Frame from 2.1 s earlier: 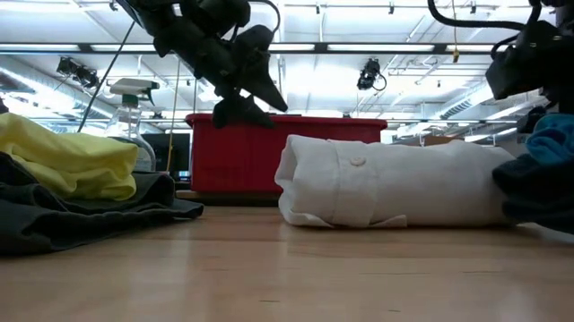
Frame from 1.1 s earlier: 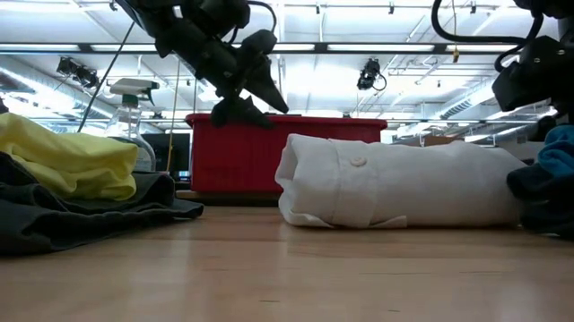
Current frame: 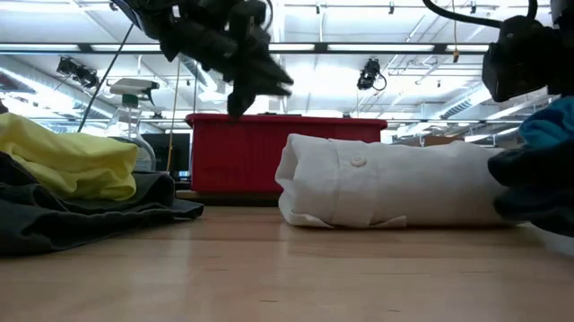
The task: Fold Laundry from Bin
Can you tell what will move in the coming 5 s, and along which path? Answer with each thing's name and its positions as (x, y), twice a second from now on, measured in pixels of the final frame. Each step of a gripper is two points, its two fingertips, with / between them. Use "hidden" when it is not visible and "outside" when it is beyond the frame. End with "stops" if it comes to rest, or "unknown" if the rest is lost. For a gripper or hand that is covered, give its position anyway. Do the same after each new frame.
folded teal and navy clothes: (544, 172) (546, 173) (545, 174) (538, 175) (539, 176) (540, 182) (488, 136) (414, 91) (379, 94) (400, 132) (400, 134)
robot's left gripper: (289, 96)/(291, 86) (303, 41)/(303, 40) (309, 12)/(309, 11) (305, 15)/(305, 14) (302, 25)/(302, 24) (318, 41)/(318, 40) (290, 66)/(290, 65) (272, 20)/(271, 18) (279, 26)/(279, 25) (334, 14)/(334, 13) (351, 110)/(351, 110)
robot's right gripper: outside outside outside outside outside outside (554, 37)/(557, 53) (357, 9)/(359, 20) (401, 91)/(406, 97) (409, 131)/(414, 136) (403, 127)/(428, 147)

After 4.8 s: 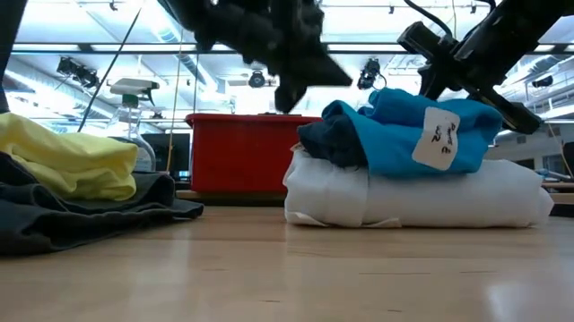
folded teal and navy clothes: (402, 133) (398, 134) (390, 131) (385, 129) (391, 132) (390, 132) (389, 132) (389, 132) (393, 139) (400, 139) (400, 139)
robot's left gripper: (350, 77)/(350, 76) (346, 128)/(347, 127) (338, 118)/(338, 117) (291, 63)/(291, 63) (275, 70)/(275, 70) (249, 43)/(249, 43) (247, 44)/(247, 41) (251, 26)/(250, 22) (247, 39)/(247, 35) (237, 70)/(237, 67) (242, 60)/(242, 57)
robot's right gripper: (408, 132)/(423, 143) (408, 127)/(435, 148) (407, 93)/(427, 118) (401, 75)/(418, 100) (390, 39)/(401, 66) (390, 43)/(390, 61) (376, 41)/(374, 57) (372, 53)/(370, 61) (405, 125)/(402, 130) (429, 153)/(425, 156) (426, 151)/(422, 155)

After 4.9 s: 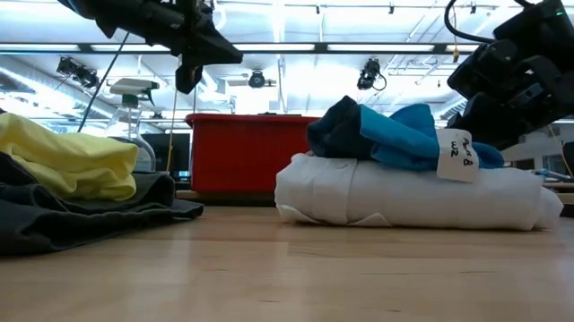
folded teal and navy clothes: (400, 139) (401, 139) (391, 134) (391, 134) (391, 134) (386, 140) (395, 142) (399, 140) (404, 138) (400, 134) (399, 128)
folded white garment: (414, 195) (414, 195) (414, 194) (414, 194) (414, 194) (415, 197) (419, 199) (415, 195) (411, 191) (396, 184) (399, 181)
robot's left gripper: (242, 60)/(242, 56) (242, 60)/(242, 56) (243, 64)/(244, 59) (281, 135)/(297, 99) (306, 161)/(326, 110) (315, 199)/(337, 149) (353, 213)/(380, 168) (376, 193)/(382, 185) (387, 175)/(393, 166) (379, 159)/(386, 151) (362, 170)/(373, 158)
robot's right gripper: (426, 150)/(422, 153) (427, 157)/(423, 161) (375, 96)/(373, 108) (380, 64)/(392, 90) (435, 132)/(470, 163) (425, 167)/(467, 210) (420, 181)/(452, 226) (417, 196)/(430, 217) (413, 189)/(420, 200) (404, 173)/(409, 184) (412, 185)/(418, 195)

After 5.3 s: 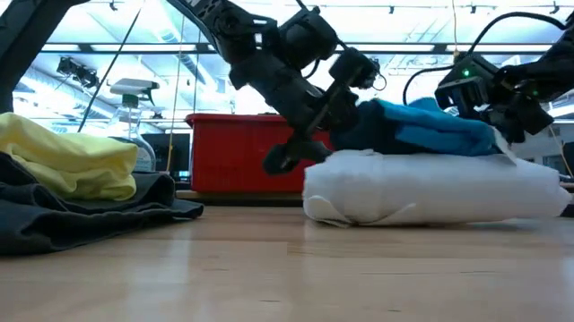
folded teal and navy clothes: (414, 128) (405, 131) (395, 134) (386, 137) stops
folded white garment: (431, 188) (426, 189) (420, 191) (414, 192) stops
red plastic bin: (286, 155) (286, 155) (286, 155) (286, 155) (286, 155) (296, 155) (307, 154) (309, 151) (309, 148) stops
robot's left gripper: (355, 173)/(375, 150) (288, 122)/(306, 101) (275, 83)/(282, 79) (259, 107)/(263, 111) (257, 115)/(262, 123) (270, 124)/(273, 130) (278, 128)/(276, 131) (267, 100)/(269, 99) (254, 70)/(265, 57) (302, 38)/(314, 10) (317, 73)/(345, 35)
robot's right gripper: (439, 170)/(446, 189) (435, 108)/(447, 150) (424, 130)/(439, 162) (418, 139)/(437, 168) (419, 137)/(438, 167) (423, 129)/(442, 162) (424, 126)/(441, 160) (419, 121)/(435, 155) (428, 136)/(448, 168) (440, 127)/(457, 164) (463, 119)/(476, 161)

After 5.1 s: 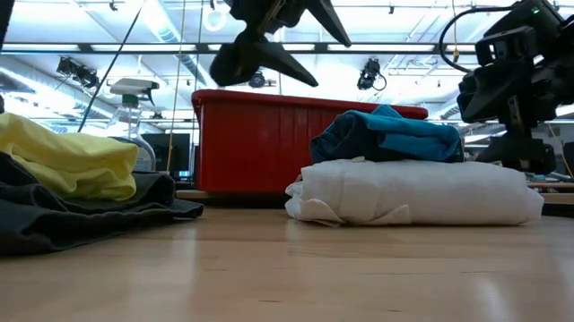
folded teal and navy clothes: (386, 137) (386, 137) (386, 137) (393, 139) (391, 140) (362, 139) (368, 139) (384, 140) (384, 140) (368, 140) (377, 127)
folded white garment: (414, 192) (414, 192) (414, 192) (415, 192) (413, 192) (389, 192) (389, 192) (408, 192) (408, 192) (393, 191) (390, 183)
robot's left gripper: (317, 79)/(347, 40) (315, 116)/(350, 80) (304, 108)/(334, 81) (283, 164)/(313, 144) (262, 206)/(293, 183) (262, 213)/(291, 188) (269, 214)/(297, 188) (298, 226)/(325, 197) (303, 222)/(327, 197) (304, 218)/(324, 200) (332, 182)/(341, 175)
robot's right gripper: (466, 118)/(479, 161) (458, 122)/(477, 162) (450, 138)/(472, 173) (462, 177)/(489, 200) (455, 186)/(480, 209) (428, 160)/(440, 187) (459, 201)/(486, 221) (455, 202)/(480, 223) (444, 199)/(467, 220) (415, 201)/(433, 224) (408, 204)/(414, 215)

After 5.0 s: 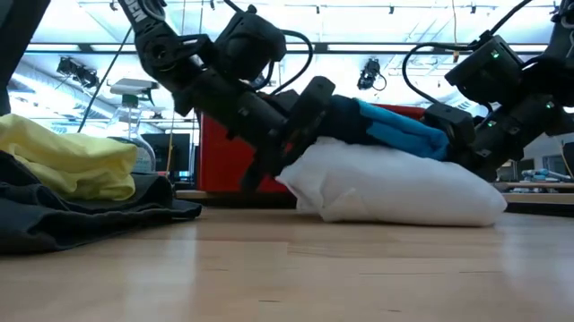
folded teal and navy clothes: (377, 127) (375, 129) (391, 120) (389, 106) (391, 77) (382, 17) (345, 13) hidden hidden hidden hidden
folded white garment: (390, 183) (390, 187) (395, 181) (398, 174) (404, 155) (388, 83) (347, 63) hidden hidden hidden hidden
robot's left gripper: (332, 182)/(341, 175) (337, 187)/(340, 184) (352, 170)/(354, 168) (354, 167)/(357, 165) (362, 145)/(364, 143) (368, 73)/(371, 71) (334, 46)/(336, 45) (293, 86)/(295, 85) (268, 165)/(276, 160) (257, 133)/(269, 125) (246, 129)/(259, 120)
robot's right gripper: (408, 204)/(414, 215) (410, 206)/(411, 209) (404, 198)/(404, 200) (397, 178)/(397, 180) (392, 146)/(392, 148) (381, 83)/(382, 85) (344, 55)/(345, 56) (313, 92)/(314, 92) (327, 149)/(334, 151) (342, 129)/(355, 134) (355, 152)/(368, 156)

